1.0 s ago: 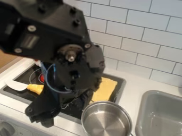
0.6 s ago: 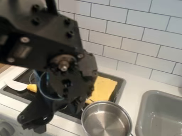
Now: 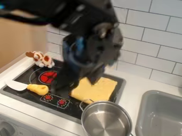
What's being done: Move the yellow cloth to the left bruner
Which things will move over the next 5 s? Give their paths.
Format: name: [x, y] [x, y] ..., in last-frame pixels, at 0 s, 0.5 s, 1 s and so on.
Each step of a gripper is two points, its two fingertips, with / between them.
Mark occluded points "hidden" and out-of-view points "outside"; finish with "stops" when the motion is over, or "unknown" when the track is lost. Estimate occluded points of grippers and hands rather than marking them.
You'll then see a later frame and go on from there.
yellow cloth: [92, 87] [92, 87] [92, 87] [92, 87] [92, 87] [92, 87] [92, 87] [89, 86] [78, 82] [70, 77] [65, 73]
black robot gripper: [64, 98]/[93, 84] [84, 85]/[104, 74] [90, 83]/[107, 73] [88, 79]/[106, 72] [94, 85]/[111, 78] [94, 91]/[111, 83] [93, 93]/[110, 86] [91, 92]/[108, 85] [79, 86]/[96, 79] [71, 80]/[87, 73] [65, 76]/[82, 69]

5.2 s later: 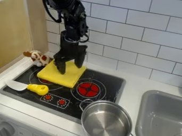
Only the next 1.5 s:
black robot gripper: [63, 74]/[79, 68] [61, 71]/[77, 65] [58, 55]/[75, 47] [59, 52]/[76, 45]

